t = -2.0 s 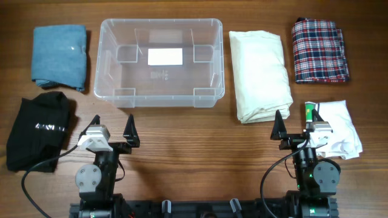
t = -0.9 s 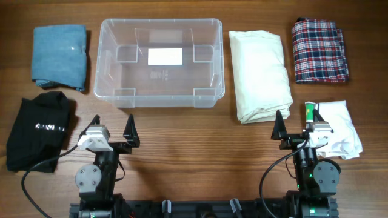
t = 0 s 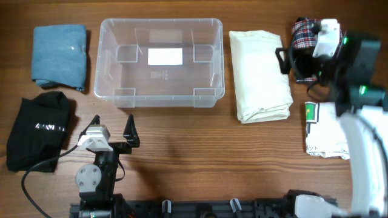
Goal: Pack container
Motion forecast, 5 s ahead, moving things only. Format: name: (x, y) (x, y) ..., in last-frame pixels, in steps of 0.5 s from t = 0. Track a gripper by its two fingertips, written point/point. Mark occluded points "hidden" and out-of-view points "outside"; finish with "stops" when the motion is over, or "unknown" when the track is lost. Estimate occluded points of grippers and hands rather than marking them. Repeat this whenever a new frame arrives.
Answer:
folded cream cloth: (260, 76) (260, 76) (260, 76) (249, 77) (222, 64) (191, 47) (161, 30) (158, 33) (162, 40) (159, 46) (160, 46)
robot's right gripper: (276, 51)/(308, 48) (270, 78)/(292, 78) (267, 80)/(283, 82) (257, 76)/(261, 77) (280, 52)/(280, 51) (223, 22)/(223, 21) (174, 27)/(175, 25) (175, 33)/(175, 32) (172, 34)/(173, 32) (163, 47)/(172, 20) (160, 55)/(176, 27)

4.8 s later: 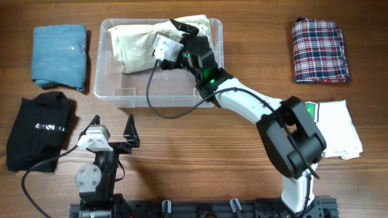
folded cream cloth: (160, 46) (160, 46) (160, 47) (160, 48) (162, 54) (165, 71) (166, 74) stops
robot's right gripper: (159, 49)/(172, 22) (140, 43)/(157, 12) (160, 26)/(180, 4) (165, 46)/(183, 28) (161, 73)/(178, 54) (158, 61)/(177, 38) (159, 83)/(177, 64) (131, 86)/(140, 78) (140, 80)/(148, 75) (165, 67)/(168, 65) (192, 73)/(192, 73)

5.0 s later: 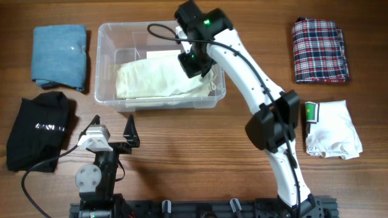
folded plaid cloth: (319, 51) (319, 51) (319, 51) (319, 51) (319, 51) (314, 51) (310, 49) (313, 41) (240, 24) (175, 32) (144, 50)
robot's right gripper: (192, 73)/(192, 73) (194, 84)/(194, 84) (186, 68)/(200, 59) (320, 0)/(349, 10) (355, 44)/(378, 56) (332, 51)/(351, 54) (314, 48)/(319, 49) (319, 41)/(321, 42) outside (179, 10)/(181, 10) (147, 36)/(149, 36)

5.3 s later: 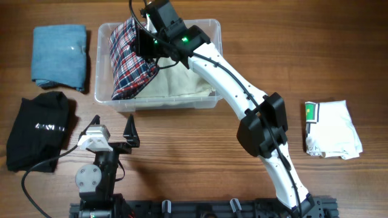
folded plaid cloth: (132, 59) (132, 64) (137, 68) (139, 69) stops
folded white shirt with green print: (332, 130) (332, 130) (332, 130) (332, 130) (332, 130) (332, 130) (332, 130) (332, 130) (329, 120) (323, 102) (320, 97)
robot's right gripper: (132, 47)/(135, 47) (123, 53)/(137, 57) (140, 57)/(166, 56) (151, 66)/(151, 66) (150, 75)/(155, 74) (287, 32)/(320, 48) (341, 98)/(362, 127) (326, 101)/(347, 125) (316, 88)/(333, 110) (306, 59)/(321, 79) (345, 94)/(354, 122)

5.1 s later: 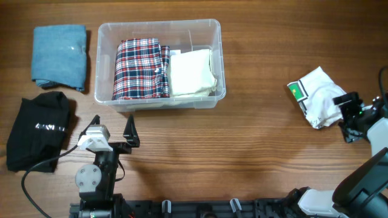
folded white shirt with green print: (320, 97) (319, 97) (319, 95) (318, 93) (312, 73) (266, 43) (190, 39) (176, 49) (184, 53) (192, 57) (195, 68)
robot's right gripper: (335, 99)/(344, 126) (324, 102)/(334, 123) (329, 109)/(329, 110) (327, 108)/(327, 108) (331, 76)/(331, 76) (275, 24)/(276, 24) (178, 30)/(178, 30) (175, 41)/(176, 40) (174, 47)/(187, 38) (194, 33)/(209, 23) (164, 30)/(177, 17)

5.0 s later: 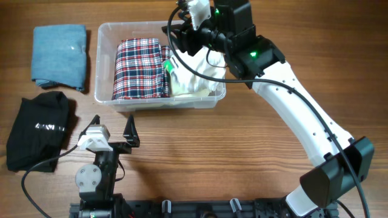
robot's right gripper: (164, 30)/(177, 17) (193, 57)/(194, 56) (203, 91)/(204, 91) (189, 62)/(189, 62) (181, 73)/(189, 65) (184, 59)/(194, 52) (205, 67)/(214, 64) (216, 92)/(216, 92) (206, 77)/(206, 77) (206, 88)/(206, 88) (197, 64)/(212, 33)

